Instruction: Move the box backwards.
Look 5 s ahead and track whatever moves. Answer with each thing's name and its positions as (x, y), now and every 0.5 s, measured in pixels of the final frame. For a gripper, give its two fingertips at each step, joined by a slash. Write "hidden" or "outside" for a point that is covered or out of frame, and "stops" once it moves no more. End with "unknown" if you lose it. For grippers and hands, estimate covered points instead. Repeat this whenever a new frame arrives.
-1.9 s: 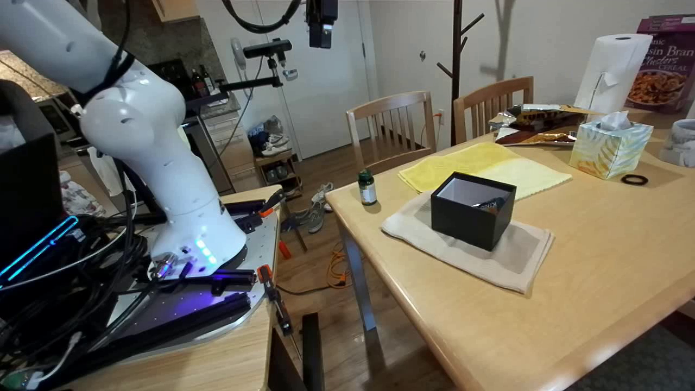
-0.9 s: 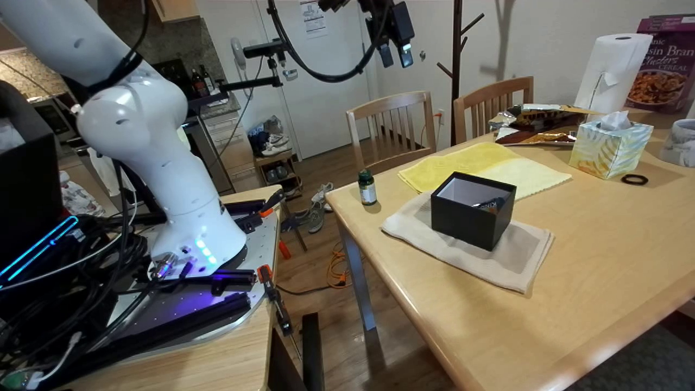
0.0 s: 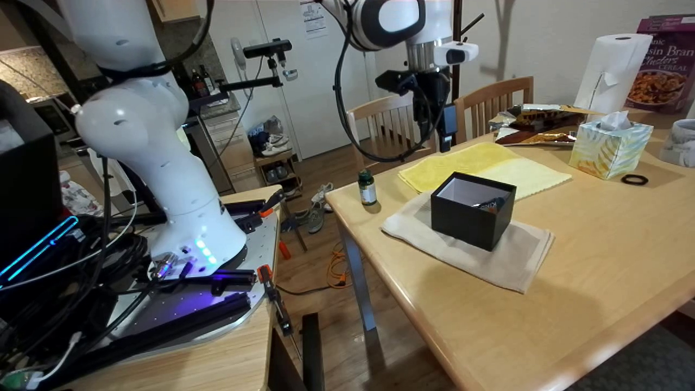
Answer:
black open box: (474, 211) (474, 211) (474, 211) (474, 211) (474, 211) (475, 211) (481, 206) (491, 195) (503, 187) (519, 183) (528, 180)
gripper: (444, 150)/(426, 140) (448, 181)/(431, 167) (444, 185)/(427, 172) (445, 194)/(421, 181) (448, 191)/(428, 184) (443, 192)/(437, 190) (449, 186)/(448, 186) (451, 179)/(449, 179) (462, 170)/(461, 170) (475, 171)/(474, 172) (488, 165)/(487, 165)

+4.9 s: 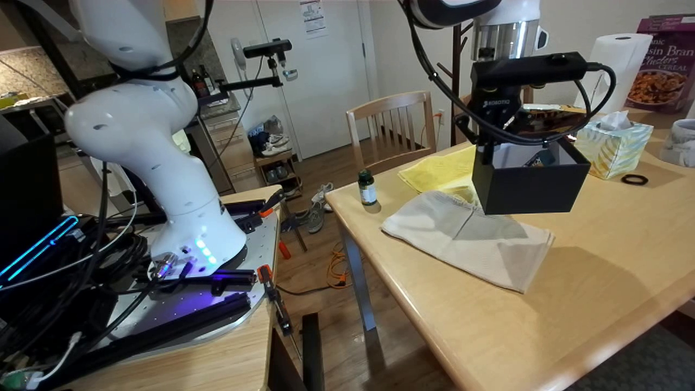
black open box: (529, 177) (528, 186) (532, 178) (542, 152) (548, 139) (551, 139) (548, 141) (546, 142) (541, 147) (542, 152) (552, 157)
gripper: (486, 163)/(485, 164) (492, 178)/(491, 178) (510, 173)/(509, 173) (517, 146)/(516, 147) (521, 128)/(520, 128) (521, 130)/(520, 130) (515, 131)/(514, 131) (516, 132)/(514, 132) (511, 137)/(510, 137) (516, 148)/(515, 148) (536, 158)/(535, 159)

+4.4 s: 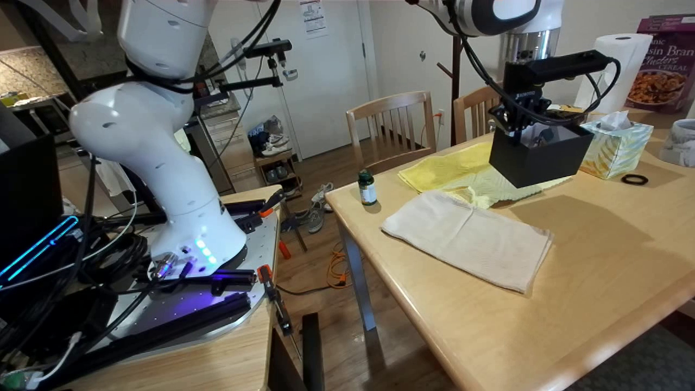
black open box: (540, 151) (550, 156) (560, 160) (564, 165) (565, 166) (566, 166) (566, 165) (561, 177) (558, 189) (546, 194) (541, 195)
gripper: (514, 146)/(513, 146) (533, 157)/(532, 158) (544, 159)/(543, 159) (538, 163)/(537, 164) (539, 164)/(538, 164) (538, 163)/(537, 163) (538, 163)/(537, 163) (534, 171)/(533, 172) (533, 183)/(532, 183) (522, 188)/(521, 188) (527, 190)/(515, 191)

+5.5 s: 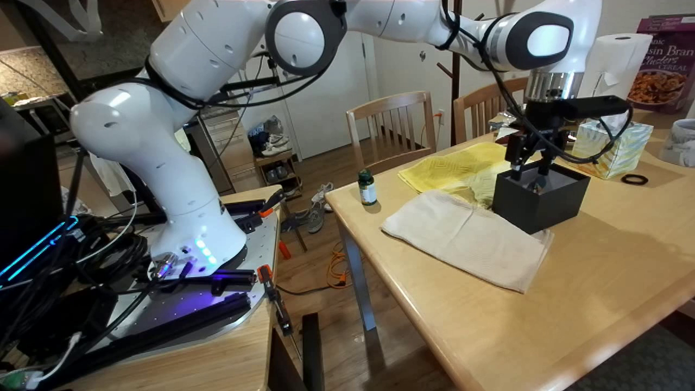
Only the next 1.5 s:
gripper: (542, 176)/(516, 181) (562, 126)/(526, 134) (571, 119)/(525, 123) (566, 127)/(521, 125)

